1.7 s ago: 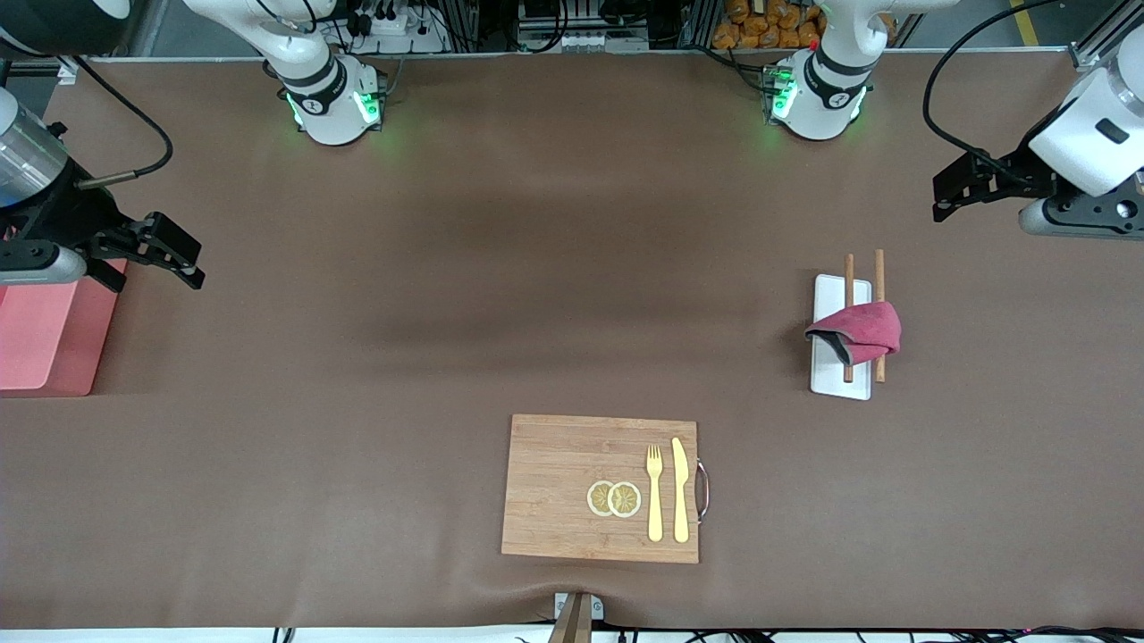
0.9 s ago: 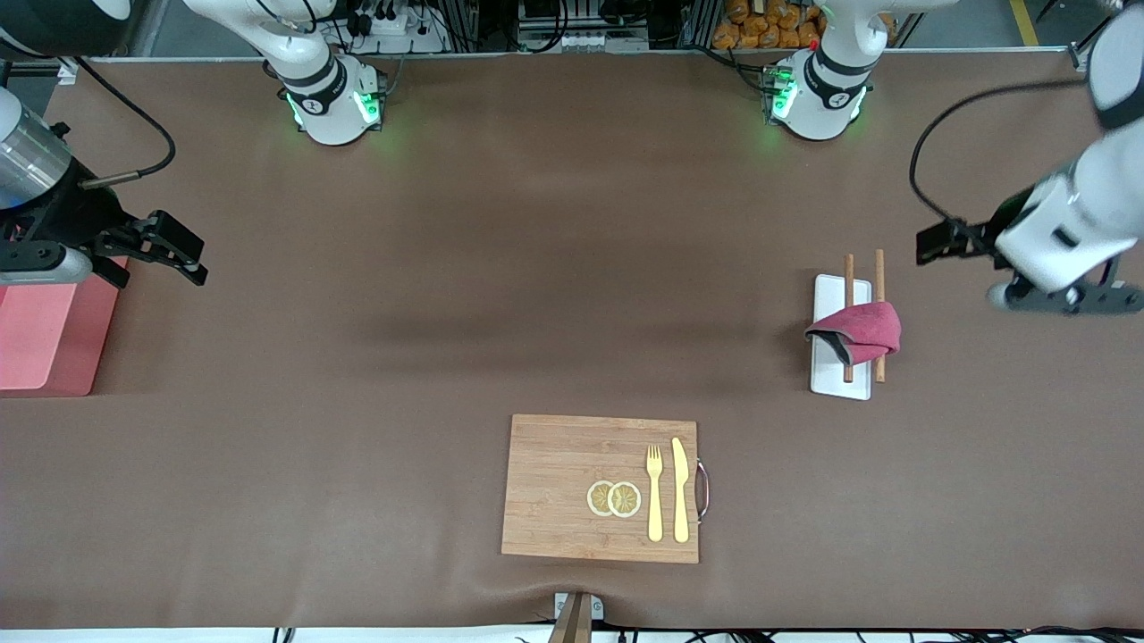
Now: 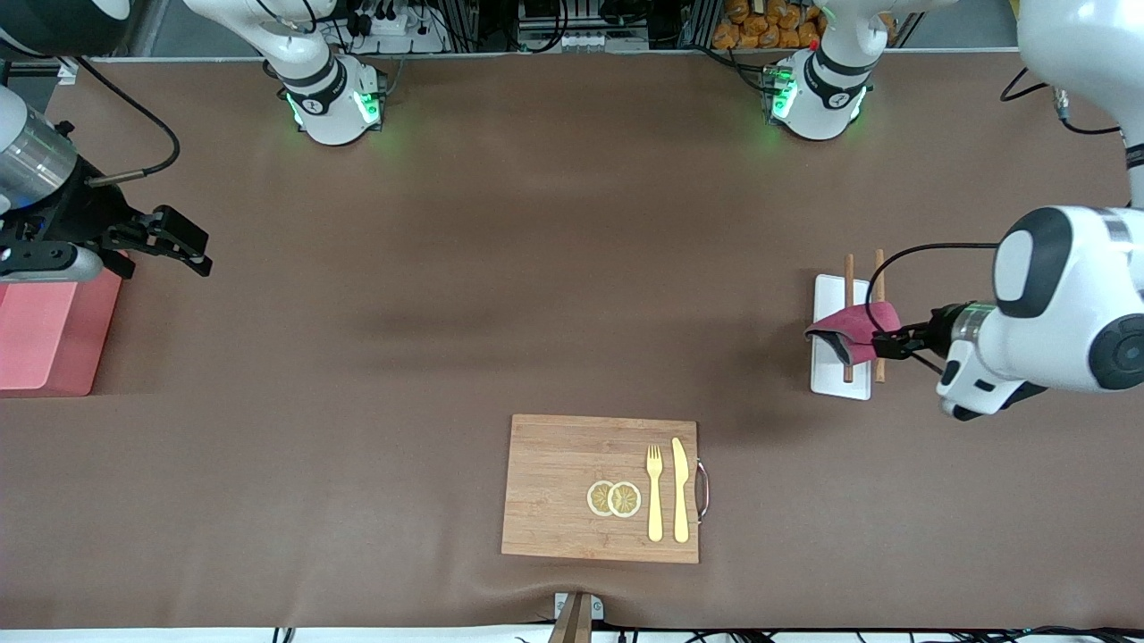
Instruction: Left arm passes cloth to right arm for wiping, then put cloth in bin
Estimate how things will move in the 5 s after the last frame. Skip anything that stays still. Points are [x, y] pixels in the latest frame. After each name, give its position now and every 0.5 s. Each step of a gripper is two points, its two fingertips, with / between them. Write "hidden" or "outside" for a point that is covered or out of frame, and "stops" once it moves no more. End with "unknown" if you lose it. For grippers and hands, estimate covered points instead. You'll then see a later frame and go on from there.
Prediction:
pink cloth: [858, 330] [858, 330] [858, 330] [857, 330] [854, 329] [834, 311] [775, 276] [659, 233] [571, 227] [524, 229] [513, 240]
robot's left gripper: [878, 338]/[932, 317] [844, 355]/[894, 332] [842, 349]/[890, 323] [846, 337]/[877, 320] [864, 320]/[866, 320] [874, 294]/[875, 294] [806, 222]/[808, 222] [660, 169]/[662, 169] [558, 172]/[559, 172] [505, 170]/[507, 170] [491, 183]/[492, 183]
robot's right gripper: [134, 272]/[205, 269] [134, 270]/[206, 268] [134, 270]/[206, 268] [135, 270]/[207, 268] [137, 271]/[208, 268] [138, 271]/[209, 269] [160, 257]/[225, 266] [298, 219]/[346, 247] [349, 195]/[376, 246] [395, 206]/[416, 267] [449, 187]/[475, 245]

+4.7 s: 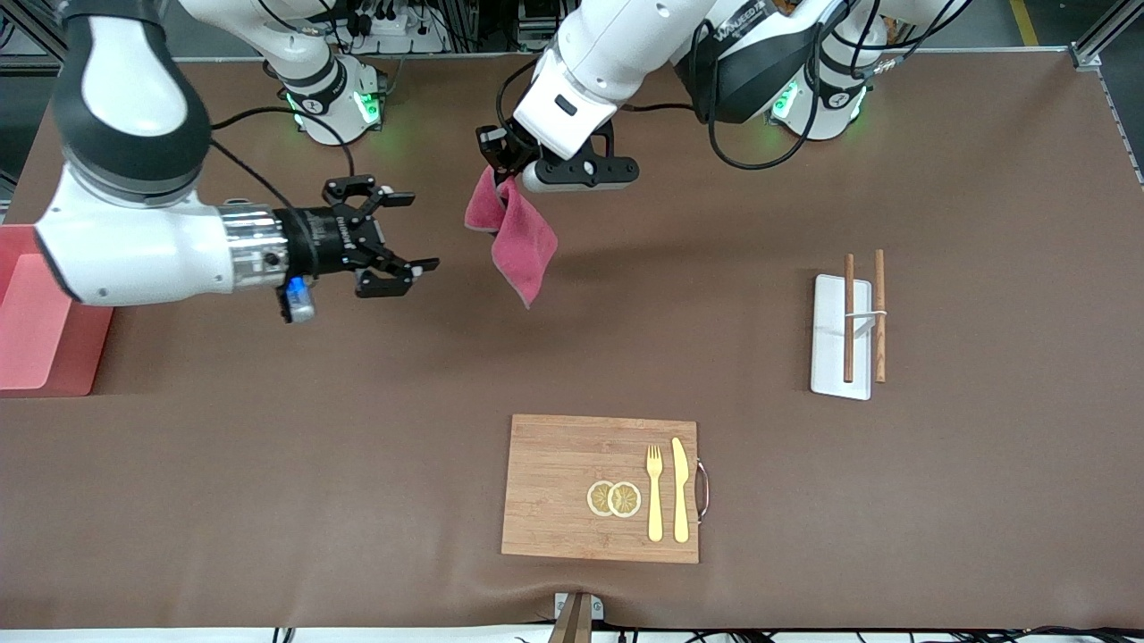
pink cloth: [515, 232] [511, 246] [536, 238] [514, 245] [493, 276] [461, 330] [360, 357] [233, 358] [156, 359] [220, 364] [351, 370]
robot's left gripper: [499, 176]/[500, 176] [486, 192]/[488, 191] [488, 197]/[490, 197] [480, 201]/[504, 198] [549, 249]/[602, 230] [765, 335]/[810, 298] [905, 354]/[953, 317] [953, 308]/[1017, 289] [942, 227]/[1019, 221] [941, 179]/[1020, 188] [942, 181]/[1021, 190]
robot's right gripper: [416, 200]/[439, 260] [479, 170]/[507, 227] [523, 184]/[536, 210] [519, 206]/[520, 208] [497, 246]/[498, 247] [471, 305]/[472, 306] [354, 337]/[355, 337] [207, 344]/[208, 344] [106, 348]/[107, 348] [193, 359]/[195, 359] [352, 369]/[353, 369]

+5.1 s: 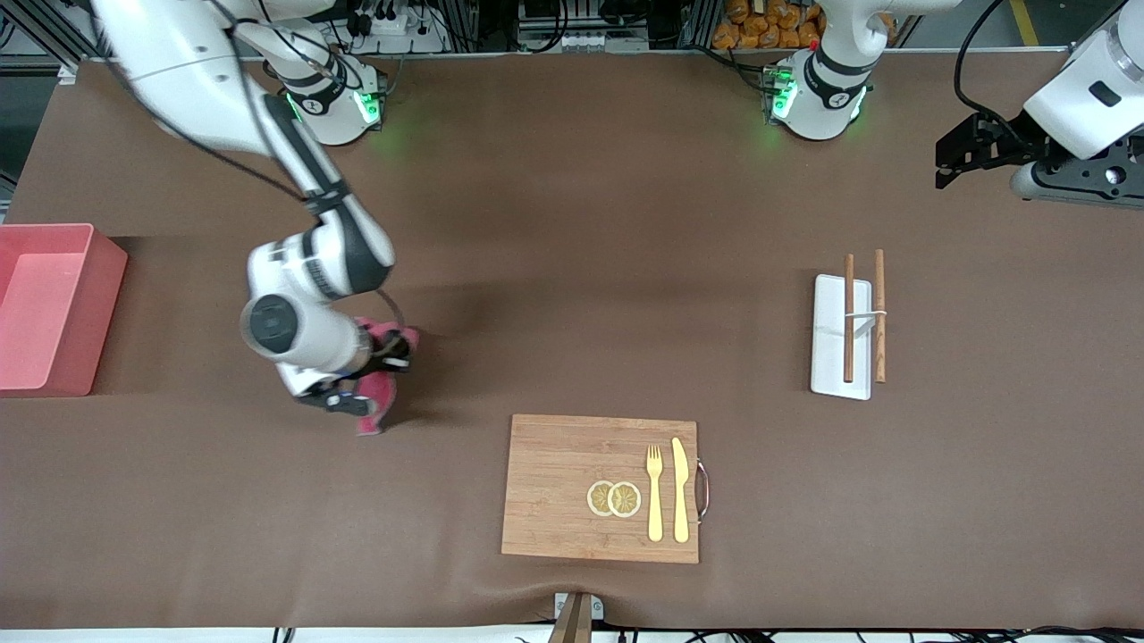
pink cloth: [377, 372] [346, 375] [288, 378] [124, 367] [3, 349] [11, 341] [25, 332] [33, 325] stops
robot's left gripper: [941, 183]/[1020, 192] [939, 188]/[1019, 198] [954, 201]/[1033, 208] [962, 204]/[1040, 208] [964, 209]/[1043, 213] stops
robot's right gripper: [385, 366]/[386, 366] [418, 362]/[419, 362] [283, 364]/[284, 364] [83, 353]/[85, 353] outside outside outside/[28, 334] outside/[22, 347] [6, 378]/[63, 356] [65, 364]/[126, 353] [134, 351]/[197, 349]

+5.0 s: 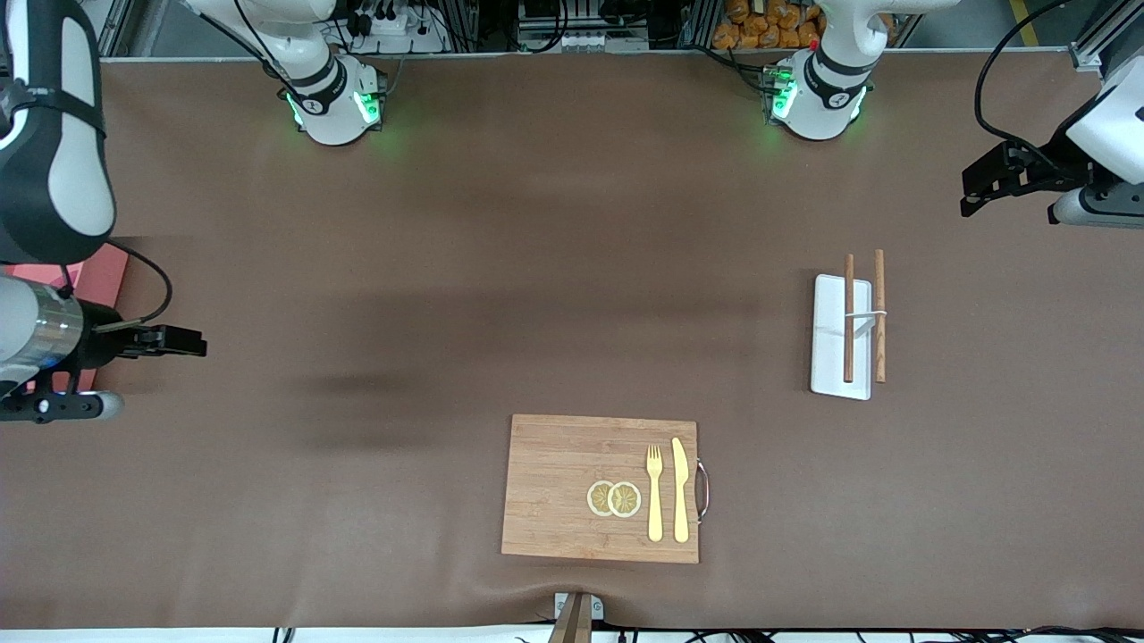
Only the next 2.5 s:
robot's right gripper: [136, 351]/[200, 349] [19, 344]/[99, 342] [9, 269]/[81, 267] [39, 258]/[107, 255] [19, 258]/[95, 257] [17, 258]/[94, 257]

